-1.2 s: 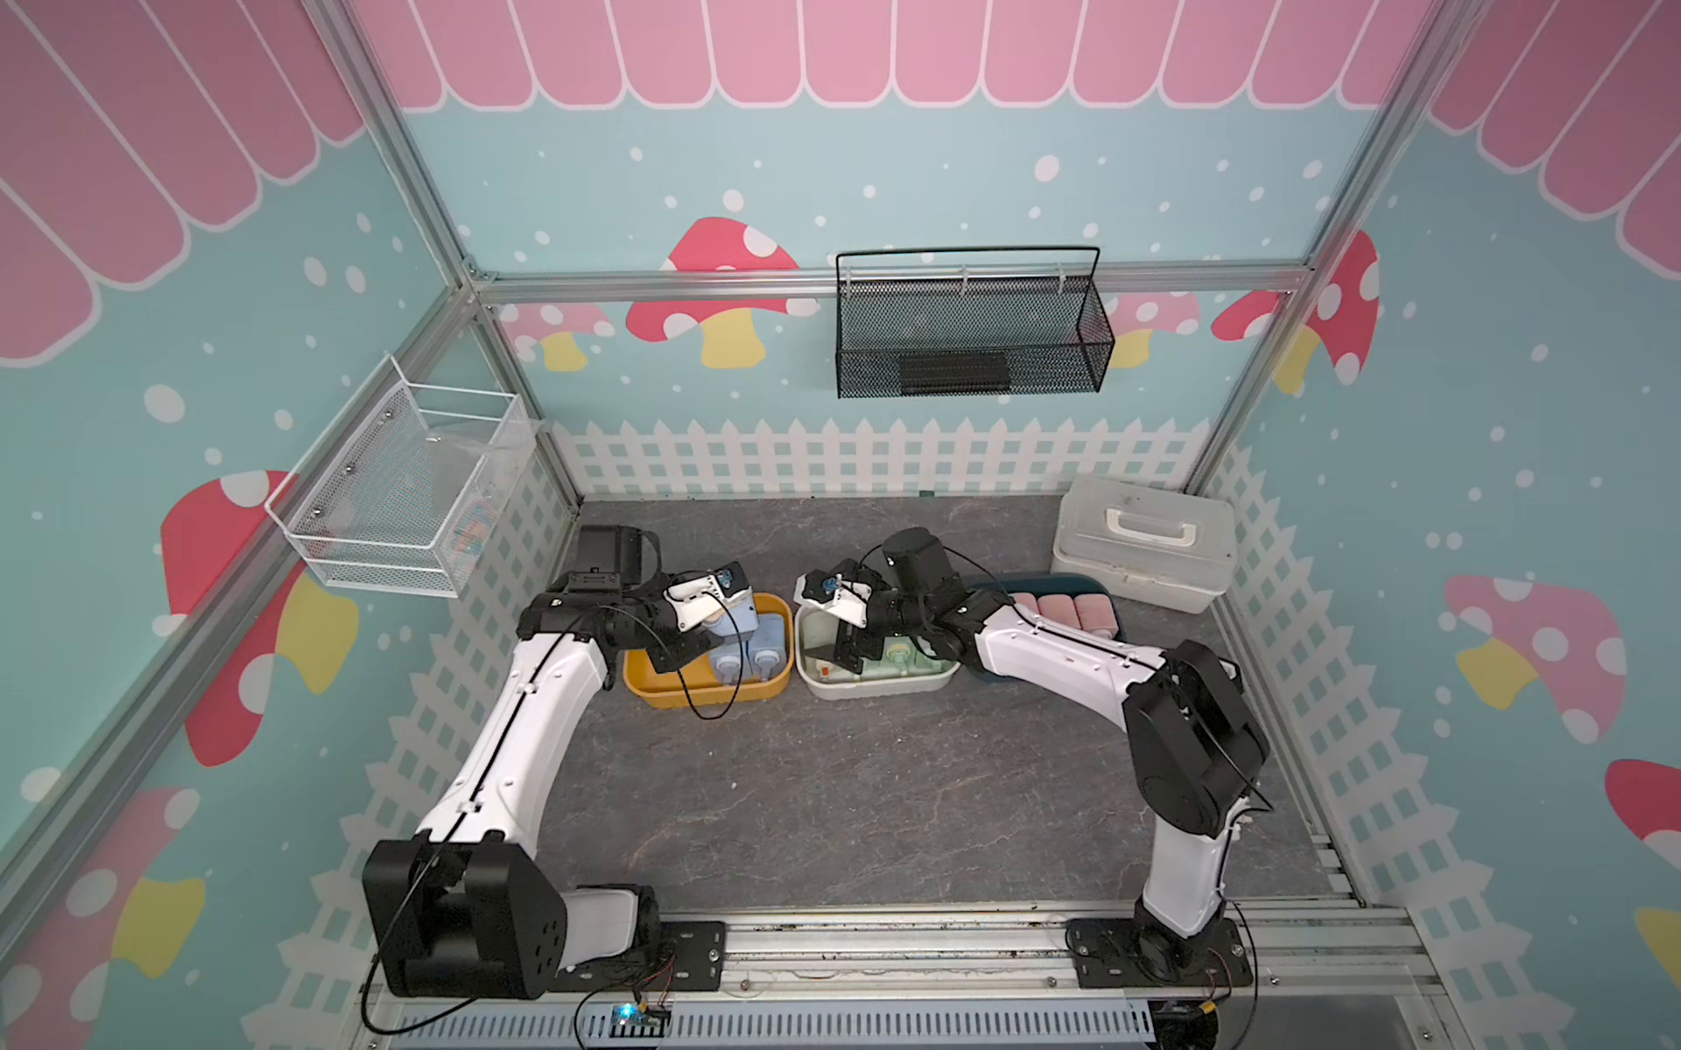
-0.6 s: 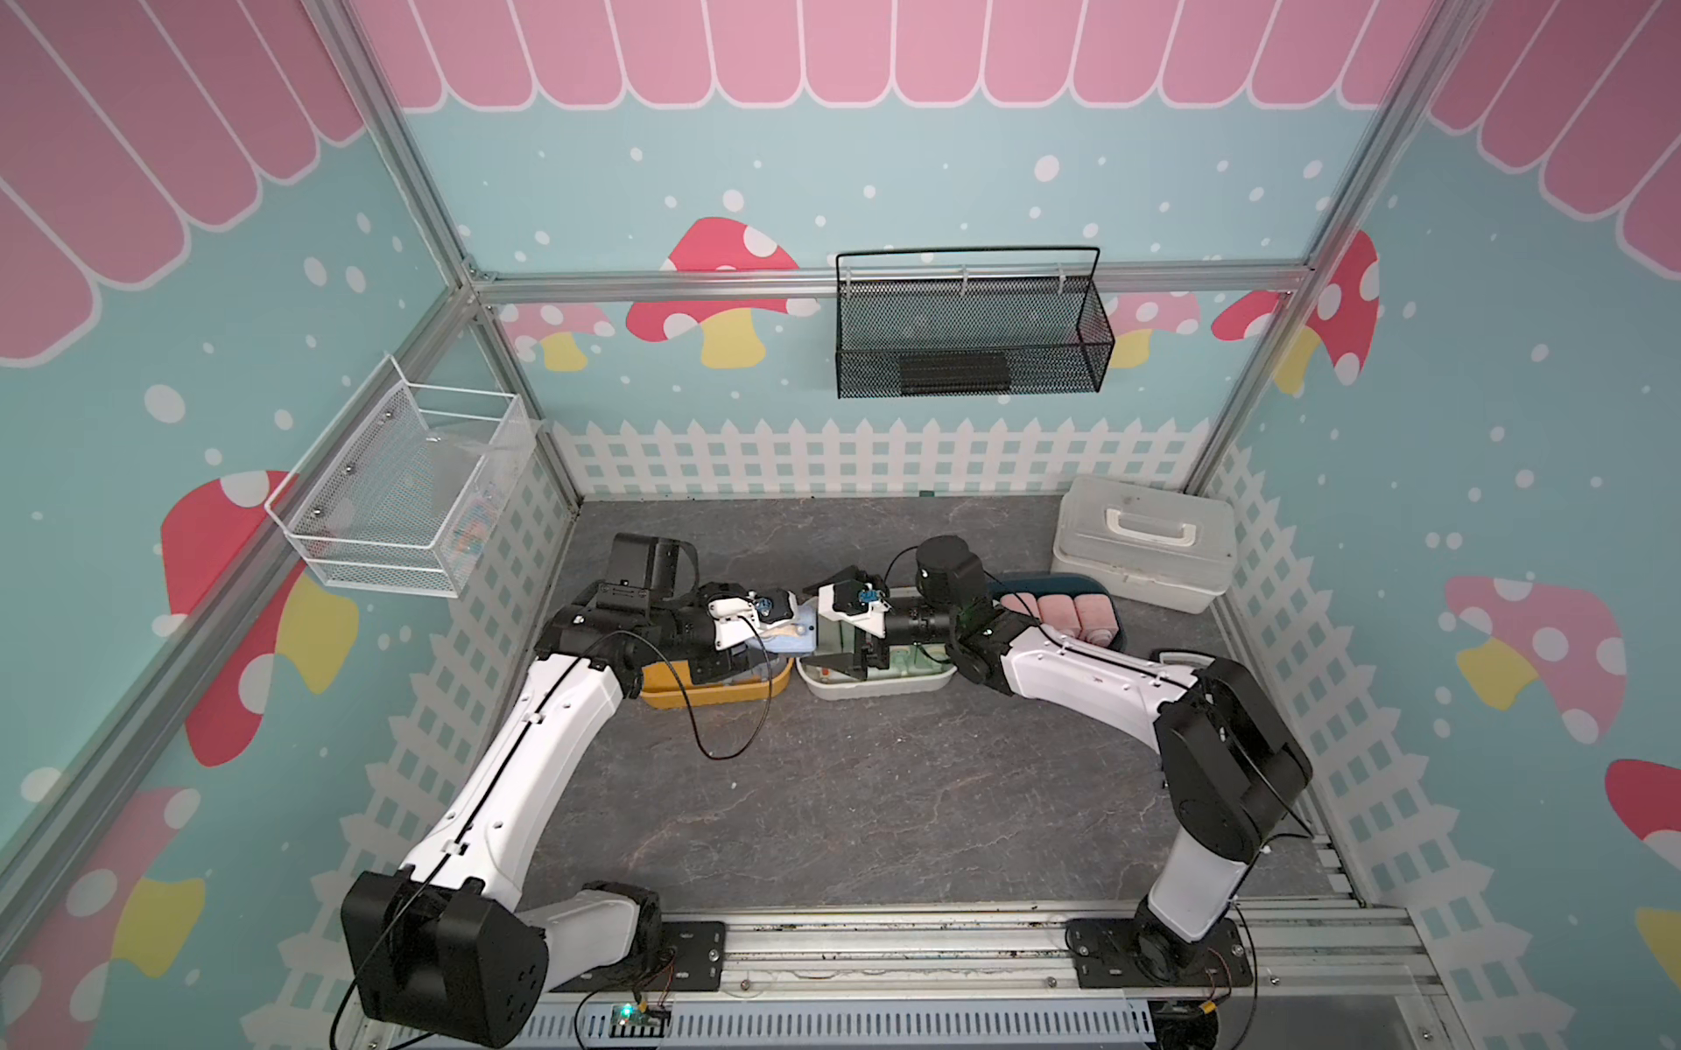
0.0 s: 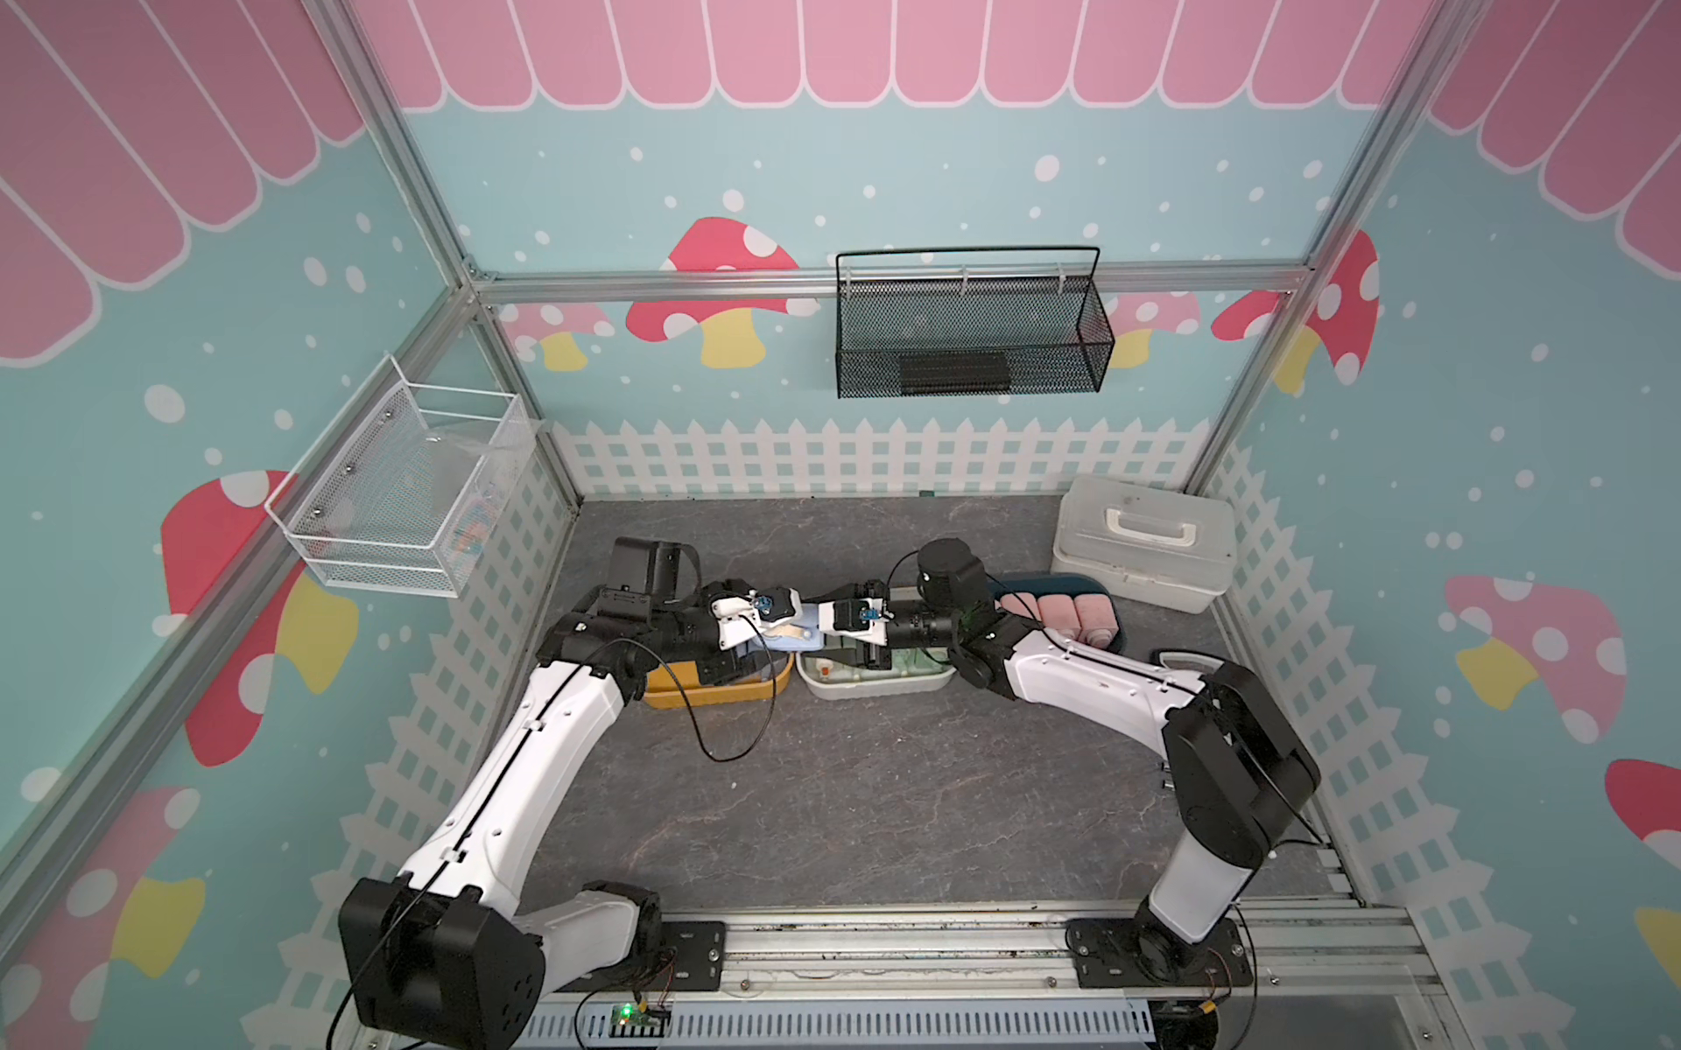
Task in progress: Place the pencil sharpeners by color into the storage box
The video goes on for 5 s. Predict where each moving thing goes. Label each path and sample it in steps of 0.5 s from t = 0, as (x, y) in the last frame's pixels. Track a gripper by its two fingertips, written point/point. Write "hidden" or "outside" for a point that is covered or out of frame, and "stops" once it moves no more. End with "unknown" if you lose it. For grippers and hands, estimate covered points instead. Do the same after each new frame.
blue pencil sharpener: (791, 630) (827, 612) (827, 604) (827, 606) (748, 595) (658, 653) (677, 651) (683, 651) (682, 648) (680, 639) (681, 633)
robot's left gripper: (772, 609)/(783, 655) (741, 568)/(793, 572) (807, 601)/(823, 576) (838, 623)/(844, 612) (740, 594)/(770, 579) (630, 652)/(668, 639) (665, 653)/(699, 644) (661, 645)/(704, 636) (613, 606)/(681, 586) (601, 673)/(665, 654) (608, 639)/(671, 625)
robot's right gripper: (804, 650)/(804, 608) (845, 628)/(844, 595) (842, 613)/(848, 597) (841, 623)/(850, 607) (848, 597)/(868, 538) (886, 632)/(925, 563) (894, 642)/(932, 573) (905, 647)/(945, 579) (979, 616)/(1036, 572) (1077, 639)/(1144, 628) (1064, 635)/(1129, 624)

